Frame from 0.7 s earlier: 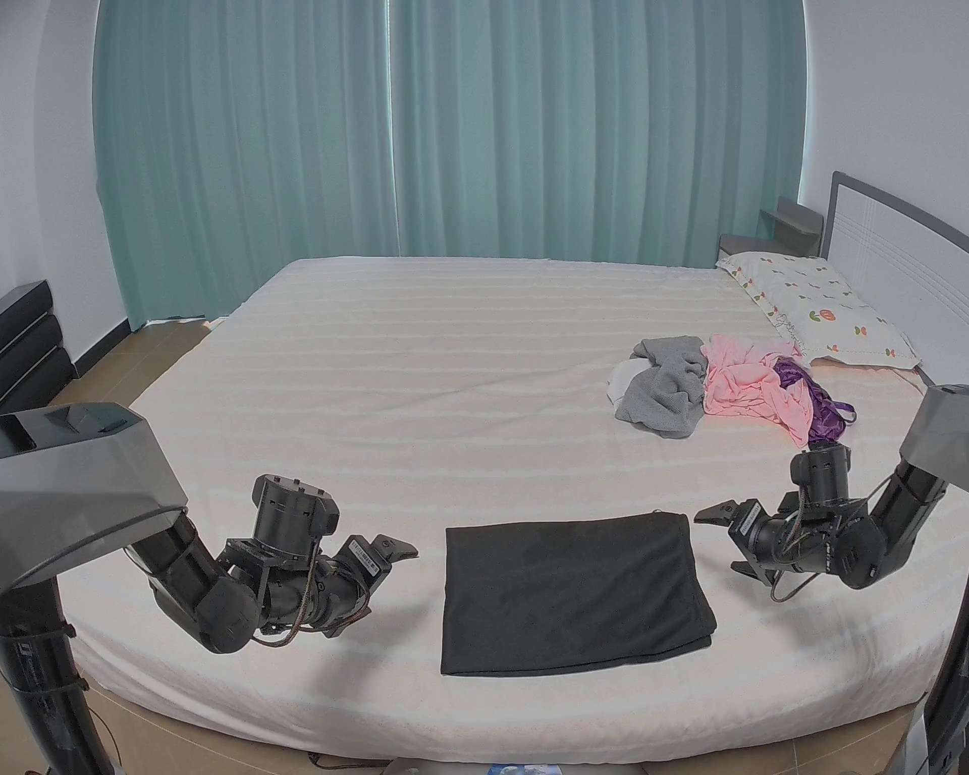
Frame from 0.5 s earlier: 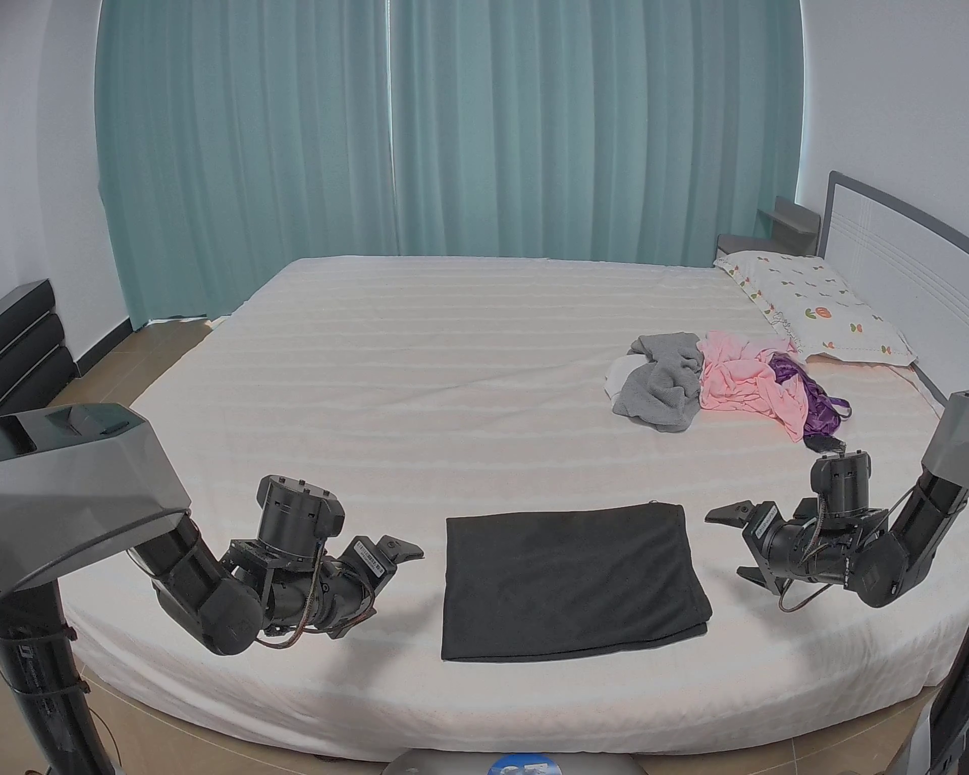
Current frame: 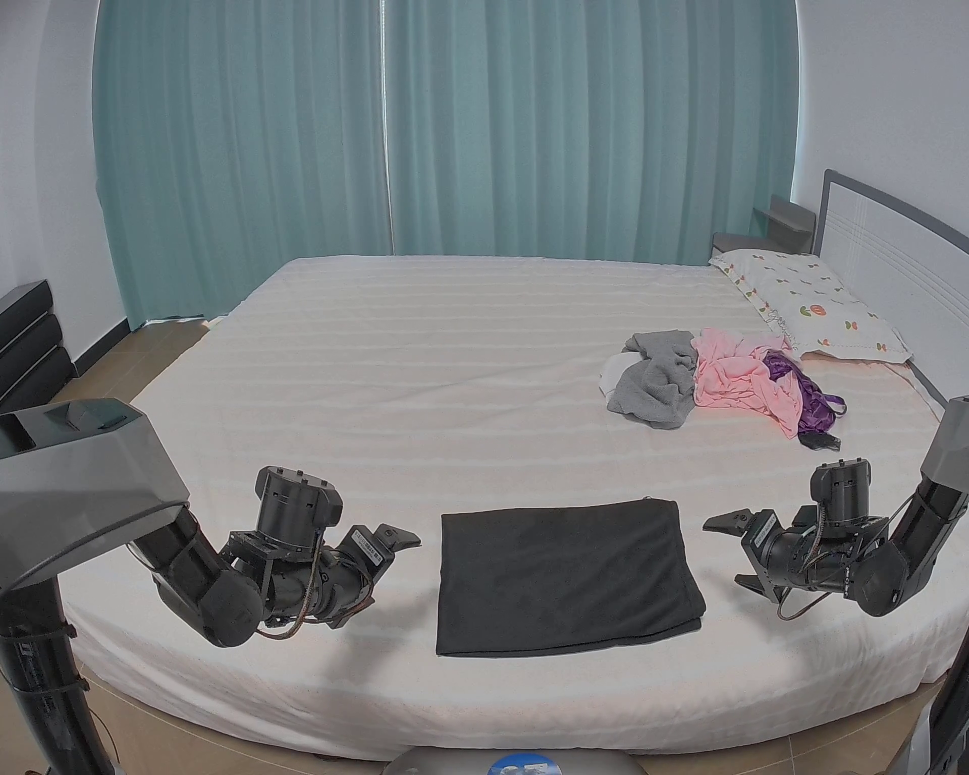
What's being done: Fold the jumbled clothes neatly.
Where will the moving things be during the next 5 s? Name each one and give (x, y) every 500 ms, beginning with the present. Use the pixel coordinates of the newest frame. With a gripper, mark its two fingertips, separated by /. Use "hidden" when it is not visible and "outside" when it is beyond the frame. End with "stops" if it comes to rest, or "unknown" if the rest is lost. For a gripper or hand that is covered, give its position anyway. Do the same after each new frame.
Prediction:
folded black shorts: (566, 578) (538, 584) (515, 589) (515, 589) (512, 590) (509, 590) (510, 592) (510, 595) stops
robot's left gripper: (373, 596)/(416, 540) (365, 581)/(412, 529) (376, 578)/(428, 539) (384, 590)/(433, 556) (401, 578)/(406, 575) (398, 580)/(402, 577) (391, 572)/(396, 568) (388, 571)/(392, 568) (384, 572)/(388, 569) (382, 575)/(386, 572) (371, 591)/(402, 565)
robot's right gripper: (709, 526)/(740, 577) (706, 536)/(737, 586) (701, 540)/(733, 589) (698, 543)/(730, 591) (697, 546)/(729, 594) (696, 551)/(728, 599) (695, 554)/(727, 602) (694, 554)/(726, 601) (685, 557)/(719, 604) (676, 559)/(711, 605) (669, 562)/(705, 607)

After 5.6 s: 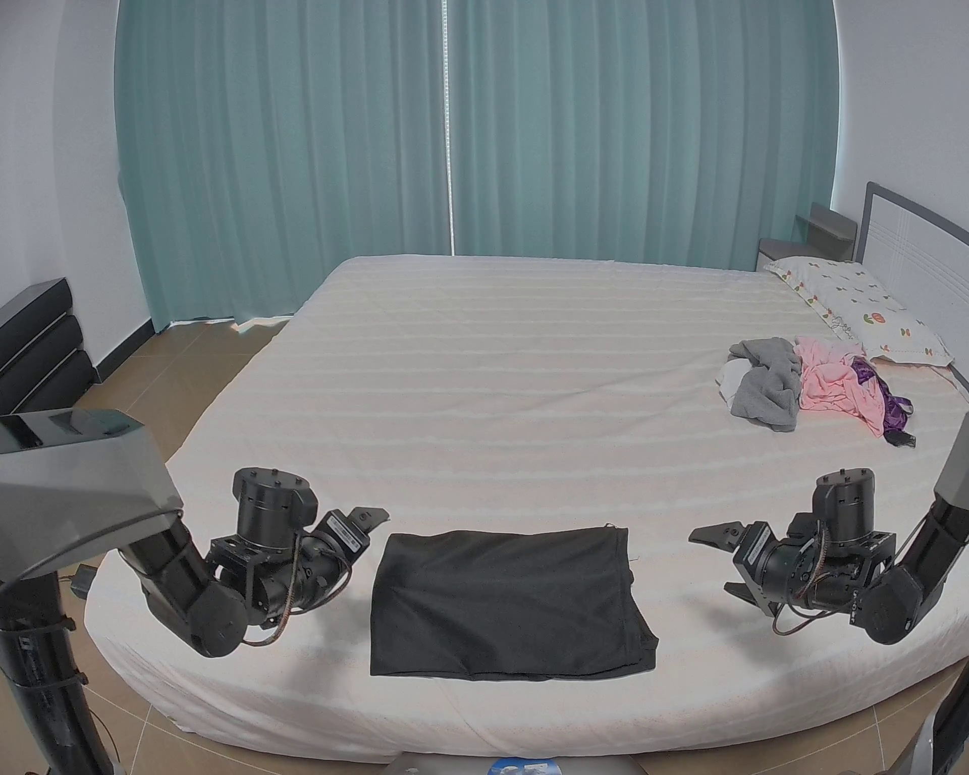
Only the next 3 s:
robot's left gripper: (338, 566)/(382, 514) (278, 494)/(315, 428) (141, 412)/(188, 349) outside/(19, 407) outside outside outside/(38, 622)
robot's right gripper: (693, 538)/(727, 586) (751, 480)/(782, 532) (858, 454)/(889, 480) (922, 575)/(958, 538) outside outside outside

